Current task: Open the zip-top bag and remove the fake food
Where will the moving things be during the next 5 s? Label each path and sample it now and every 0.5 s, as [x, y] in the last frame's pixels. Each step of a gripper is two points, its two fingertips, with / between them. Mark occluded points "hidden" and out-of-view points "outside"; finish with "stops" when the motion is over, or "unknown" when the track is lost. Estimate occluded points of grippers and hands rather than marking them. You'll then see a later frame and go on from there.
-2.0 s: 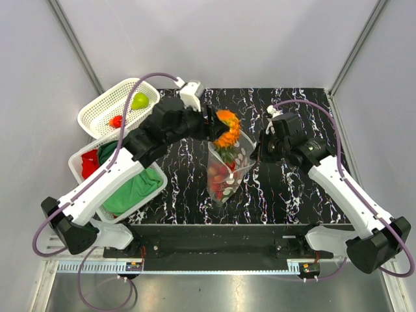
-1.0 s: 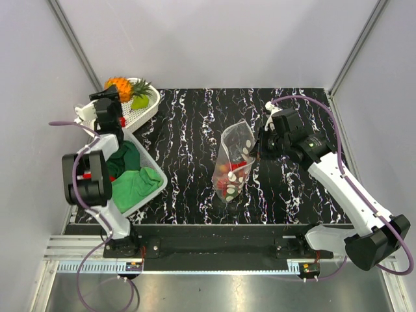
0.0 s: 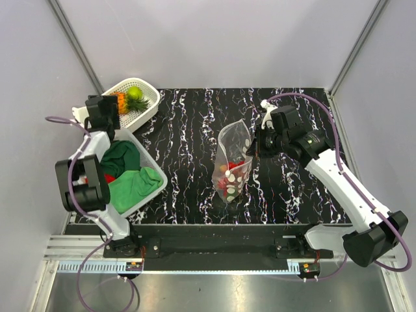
clear zip-top bag with white dots: [232, 161] [227, 161] [219, 167] [217, 172] [218, 174] [219, 176] [220, 178] [220, 177] [212, 172] [207, 160] [227, 145]
red fruit bunch with green leaf: [230, 179] [230, 179] [222, 180] [216, 184] [216, 187] [217, 188] [219, 181] [220, 169] [227, 153] [229, 138] [224, 130]
small red toy tomato: hidden [121, 129] [117, 130] [112, 131] [110, 132] [110, 132] [110, 132] [110, 132] hidden hidden [110, 132]
robot's left gripper: [118, 116]/[116, 96] [195, 104]/[202, 98] [219, 135]/[223, 135] [217, 161]/[222, 162] [220, 175]/[227, 176] [220, 182]/[227, 183] [226, 175]/[226, 175] [226, 154]/[226, 154] [233, 130]/[233, 130] [229, 100]/[229, 100] [237, 98]/[237, 98]
robot's right gripper: [248, 153]/[248, 153] [242, 150]/[242, 150] [226, 152]/[226, 152] [227, 156]/[227, 156] [229, 157]/[229, 157] [230, 158]/[230, 158] [233, 162]/[233, 162] [234, 163]/[234, 163] [239, 161]/[239, 161] [241, 147]/[241, 147] [230, 137]/[230, 137]

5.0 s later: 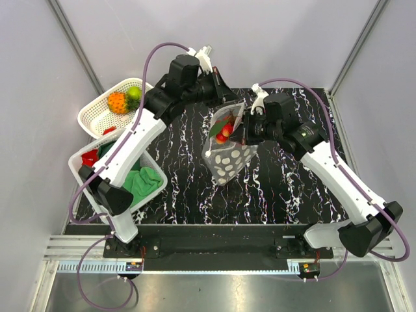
clear zip-top bag with white dots: [228, 145] [220, 135] [214, 129] [219, 134] [239, 136] [245, 147] [251, 149] [252, 149] [253, 148] [263, 138] [267, 131]
red fruit bunch with green leaf: [224, 130] [228, 125] [232, 125] [247, 136] [226, 102] [163, 84] [136, 91] [136, 103] [128, 113] [114, 123] [114, 123]
robot's left gripper: [238, 97]/[238, 97] [237, 80]/[237, 80] [240, 99]/[240, 99] [258, 105]/[258, 105] [230, 62]/[230, 62] [155, 39]/[155, 39] [121, 63]/[121, 63] [114, 78]/[114, 78] [103, 99]/[113, 81] [156, 94]/[173, 81] [177, 108]/[197, 104]
robot's right gripper: [230, 138]/[230, 138] [240, 145]/[240, 145] [249, 128]/[249, 128] [247, 132]/[247, 132] [254, 143]/[254, 143] [260, 143]/[260, 143] [263, 141]/[263, 141] [266, 140]/[266, 140] [266, 138]/[266, 138] [280, 128]/[280, 128] [248, 108]/[268, 112]

